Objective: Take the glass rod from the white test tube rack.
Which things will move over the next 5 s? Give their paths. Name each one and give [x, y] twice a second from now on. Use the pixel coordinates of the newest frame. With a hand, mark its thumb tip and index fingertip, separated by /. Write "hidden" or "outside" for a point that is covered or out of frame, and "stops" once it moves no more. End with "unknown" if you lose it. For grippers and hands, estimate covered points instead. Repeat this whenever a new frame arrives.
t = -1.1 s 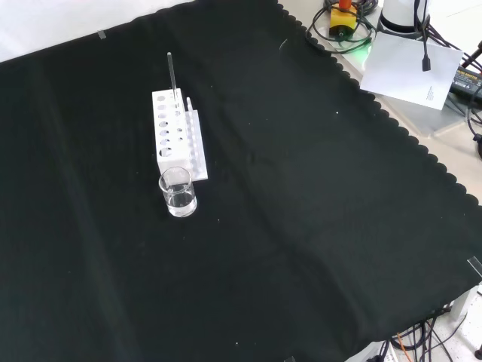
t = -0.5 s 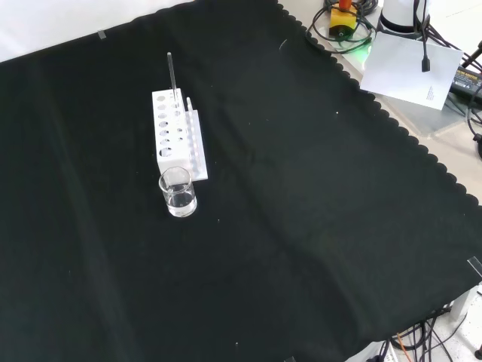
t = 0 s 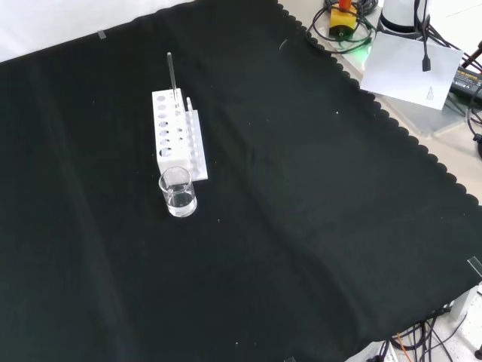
white robot hand: outside outside outside outside outside outside [186, 23]/[125, 8] [186, 34]/[127, 22] [185, 51]/[131, 43] [183, 60]/[140, 60] [182, 65]/[153, 66]

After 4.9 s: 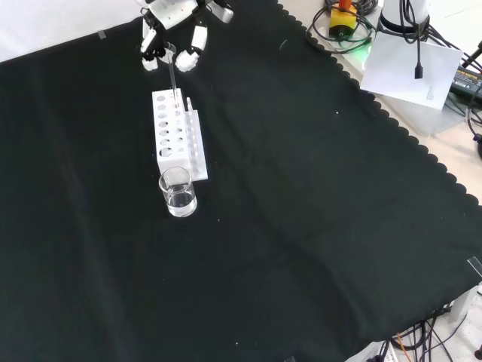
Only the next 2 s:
glass rod: [175, 91] [173, 91] [172, 88] [169, 69] [165, 43]
white robot hand: [183, 64]/[151, 66] [178, 67]/[161, 69] [175, 65]/[163, 66] [173, 41]/[160, 43] [175, 9]/[160, 9]

